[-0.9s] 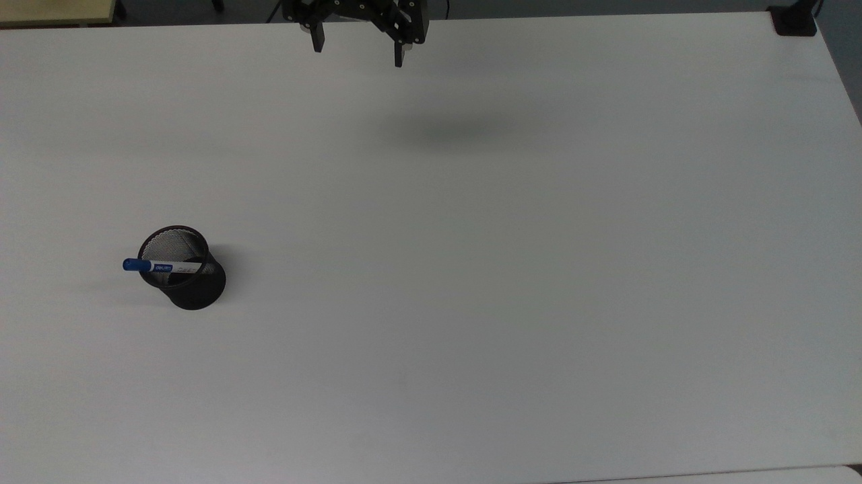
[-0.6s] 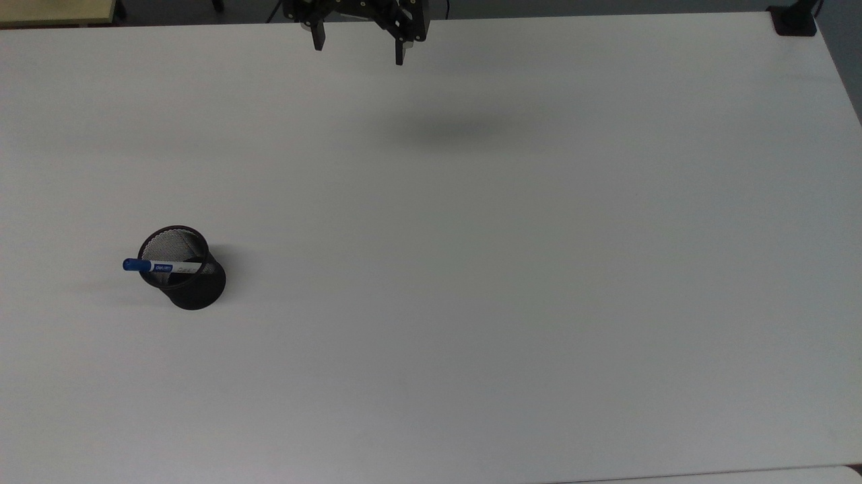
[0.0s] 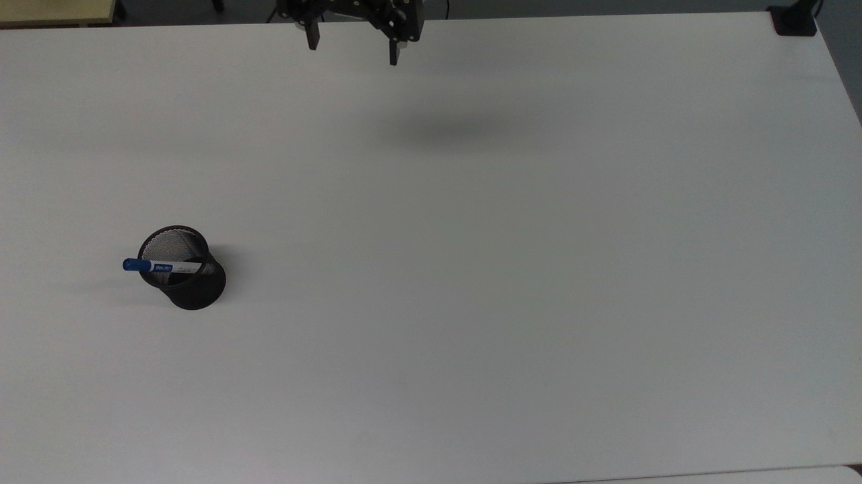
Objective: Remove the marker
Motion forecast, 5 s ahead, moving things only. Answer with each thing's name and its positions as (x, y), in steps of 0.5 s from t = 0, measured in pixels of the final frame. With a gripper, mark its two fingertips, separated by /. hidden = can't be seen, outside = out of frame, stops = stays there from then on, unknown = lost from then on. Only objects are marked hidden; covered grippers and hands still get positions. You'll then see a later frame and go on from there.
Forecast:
blue and white marker: (167, 266) (167, 266) (167, 266) (167, 266) (167, 266) (167, 266) (167, 267) (165, 267) (160, 264) (140, 249) (231, 243)
gripper: (315, 46)/(389, 60) (228, 87)/(298, 110) (133, 163)/(195, 192) (102, 225)/(154, 258) (109, 255)/(149, 281) (115, 265)/(143, 283) (118, 269)/(138, 282) (118, 272)/(130, 280) (115, 273)/(124, 279) (90, 257)/(100, 264) (146, 232)/(158, 238)

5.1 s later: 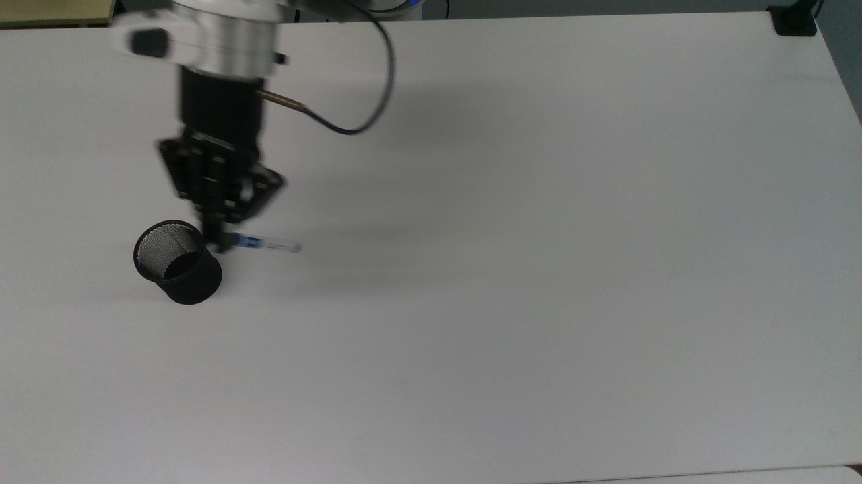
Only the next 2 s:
blue and white marker: (256, 242) (347, 246) (396, 277) stops
gripper: (197, 244)/(210, 250) (341, 269)/(353, 273) (394, 255)/(412, 261) (375, 217)/(430, 237) (331, 92)/(400, 103)

